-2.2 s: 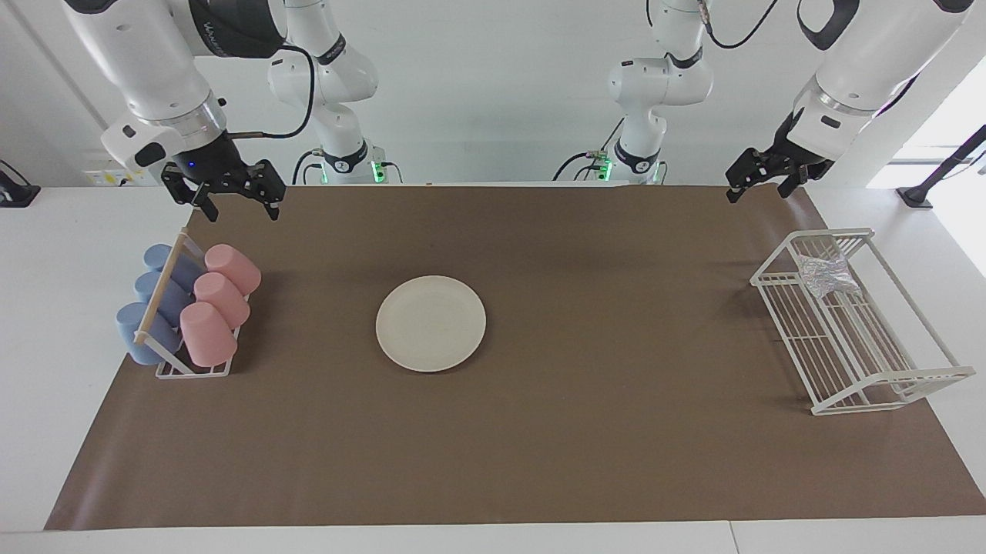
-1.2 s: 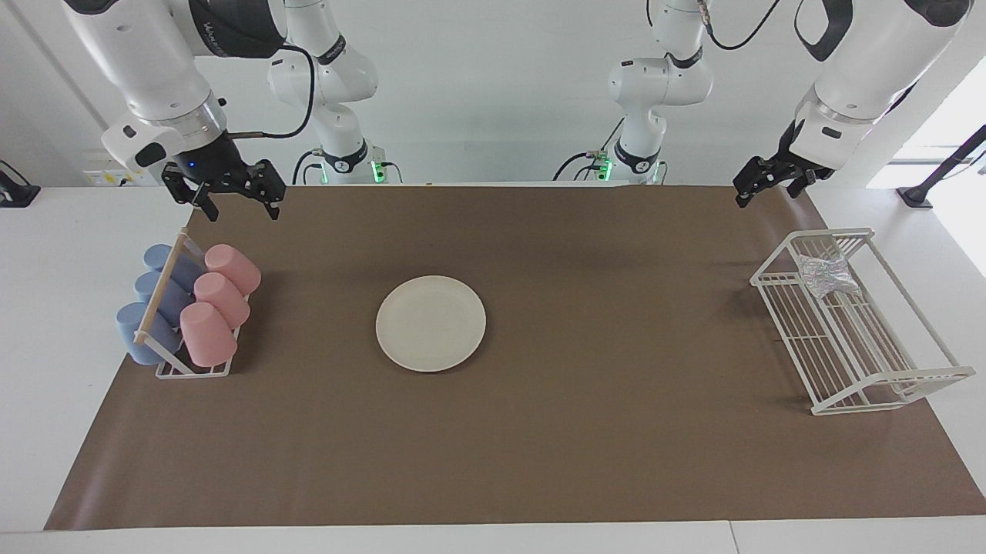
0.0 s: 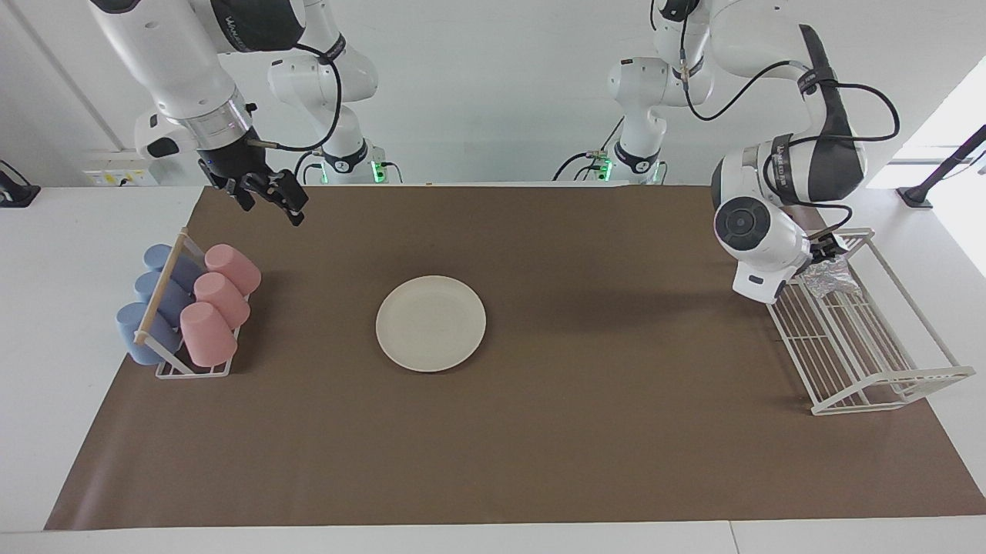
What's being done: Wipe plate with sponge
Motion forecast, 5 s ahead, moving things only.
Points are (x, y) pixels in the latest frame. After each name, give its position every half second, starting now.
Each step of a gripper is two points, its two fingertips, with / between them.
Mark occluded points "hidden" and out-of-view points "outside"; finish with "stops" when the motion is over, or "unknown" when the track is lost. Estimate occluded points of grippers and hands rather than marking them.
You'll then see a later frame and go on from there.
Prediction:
silver mesh sponge: (826, 275) (826, 275) (830, 275) (832, 275) hidden (714, 238) (646, 226) (593, 201) (567, 190) (550, 184) (548, 182)
robot's left gripper: (781, 279)/(831, 260) (788, 279)/(830, 260) (810, 270)/(812, 269) (814, 267)/(816, 266) (776, 244)/(777, 243) (724, 221)/(725, 220) (657, 212)/(658, 212) (609, 180)/(609, 180) (580, 170)/(580, 171) (571, 166)/(571, 167) (570, 165)/(570, 166)
robot's right gripper: (258, 207)/(301, 222) (297, 196)/(329, 223) (323, 183)/(345, 217) (339, 177)/(361, 212) (361, 170)/(371, 209) (381, 164)/(390, 202) (392, 164)/(402, 202) (423, 164)/(428, 200) (475, 158)/(477, 191) (516, 153)/(517, 181) (530, 154)/(531, 183)

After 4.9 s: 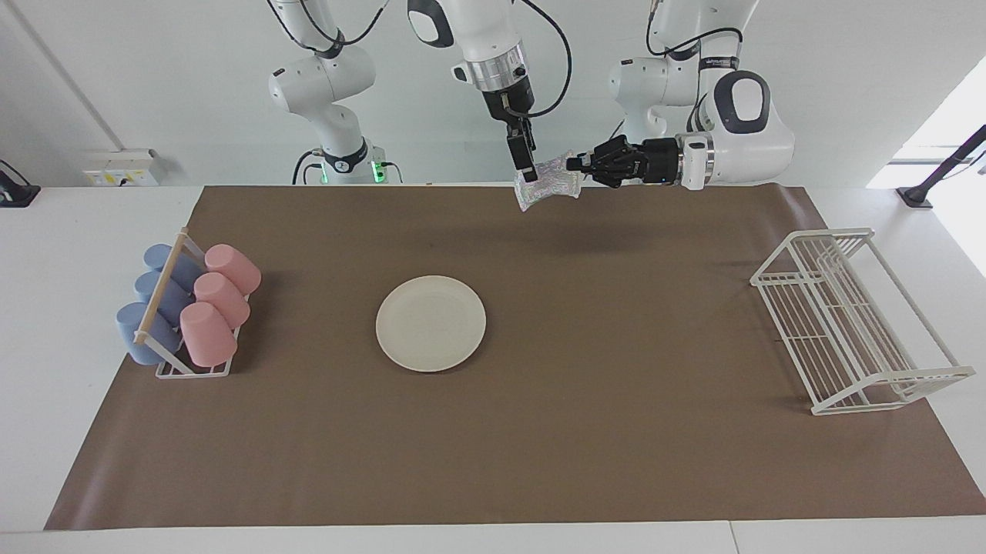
silver mesh sponge: (549, 183) (547, 178) (547, 177) (544, 178) (534, 186) (508, 229) (467, 301) (426, 326) (430, 325) (455, 316) (421, 329)
robot's left gripper: (570, 165)/(570, 166) (570, 162)/(570, 164) (569, 160)/(569, 161) (569, 160)/(569, 162) (576, 152)/(581, 177) (613, 156)/(627, 181) (640, 167)/(665, 184) (677, 180)/(713, 188) (708, 174)/(751, 176) stops
robot's right gripper: (531, 153)/(532, 182) (534, 161)/(535, 188) (539, 175)/(540, 182) (539, 178)/(539, 181) (534, 182)/(535, 185) (478, 261)/(480, 264) (452, 316)/(453, 319) (408, 335)/(410, 337) (431, 326)/(433, 329) (446, 323)/(448, 325) (402, 340)/(405, 342)

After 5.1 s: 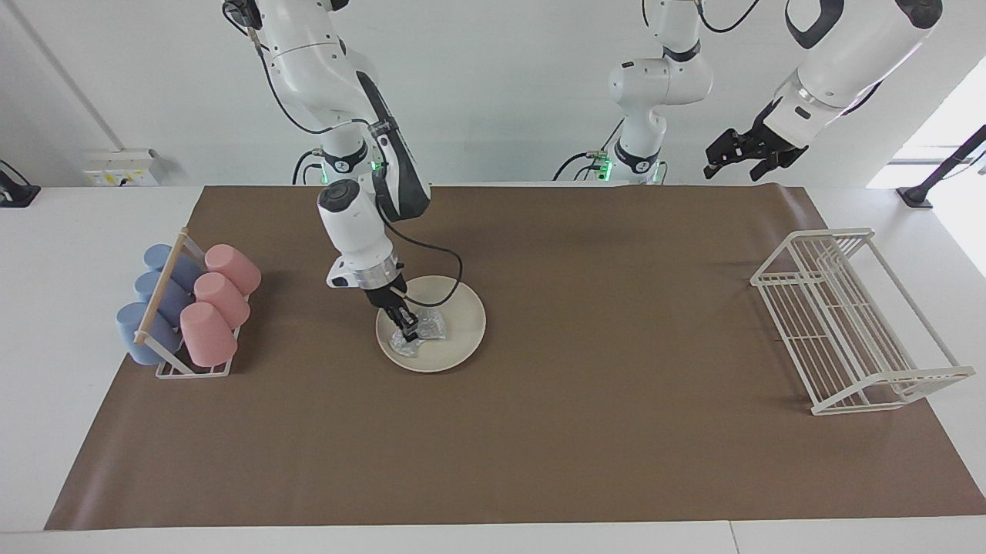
silver mesh sponge: (417, 331) (446, 321) (459, 312) (468, 294) (469, 215) (477, 205) stops
robot's left gripper: (709, 174)/(752, 175) (709, 174)/(752, 175) (710, 174)/(752, 175) (710, 174)/(753, 175) (710, 174)/(752, 175) (690, 171)/(718, 178) (633, 184)/(637, 196) (535, 187)/(532, 195) (512, 191)/(509, 196) (499, 208)/(499, 210) (492, 206)/(493, 206)
robot's right gripper: (403, 340)/(405, 342) (438, 327)/(440, 329) (451, 318)/(453, 320) (461, 287)/(463, 290) (459, 216)/(460, 219) (473, 202)/(474, 205) stops

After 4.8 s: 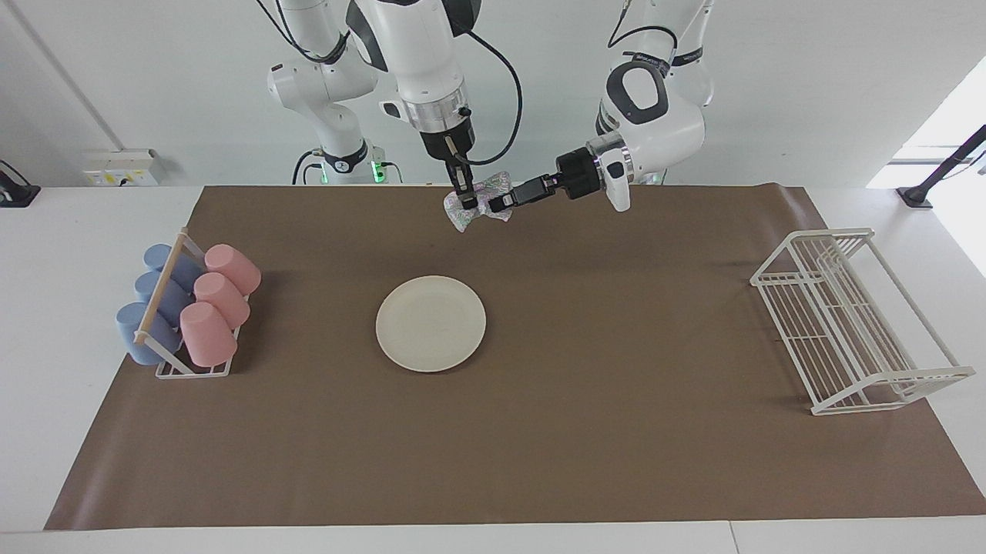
silver mesh sponge: (478, 200) (478, 200) (476, 199) (501, 210) (570, 218) (645, 228) (735, 232) (811, 247) (840, 284) (840, 297) (837, 297)
robot's left gripper: (492, 206)/(493, 207) (492, 205)/(493, 206) (493, 205)/(493, 205) (513, 216)/(513, 216) (578, 225)/(579, 225) (656, 235)/(658, 235) (730, 231)/(732, 230) (813, 248)/(816, 246) (837, 287)/(841, 285) (837, 302)/(840, 300) (819, 311)/(853, 289)
robot's right gripper: (471, 203)/(472, 207) (470, 201)/(471, 207) (417, 196)/(433, 221) (311, 189)/(346, 211) (223, 203)/(272, 211) (201, 205)/(257, 210) (202, 202)/(257, 205) (215, 200)/(269, 200) (221, 202)/(276, 200) (214, 208)/(269, 205) (208, 206)/(262, 206)

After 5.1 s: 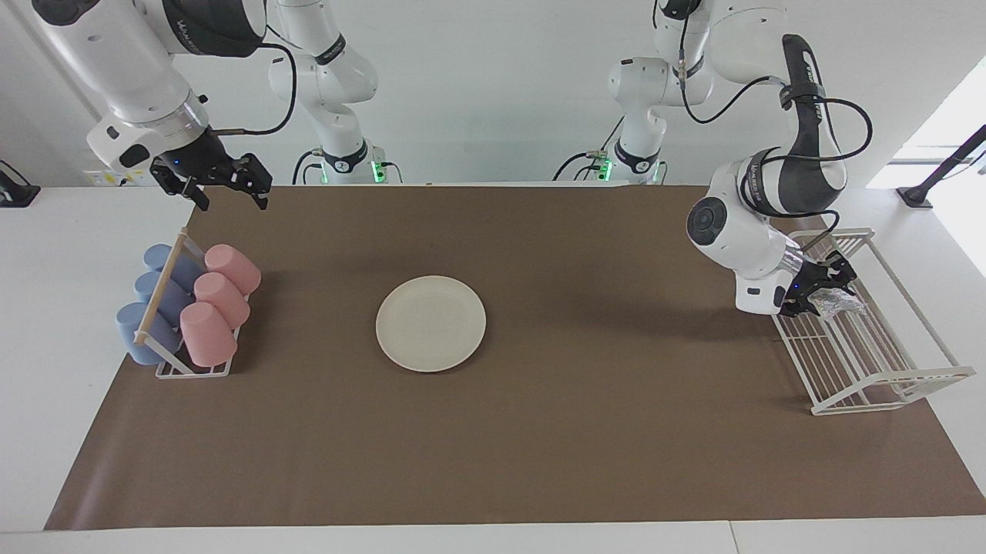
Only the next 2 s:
robot's left gripper: (816, 312)/(855, 287) (804, 312)/(848, 280) (786, 264)/(831, 234) (747, 198)/(792, 182) (729, 192)/(773, 182)

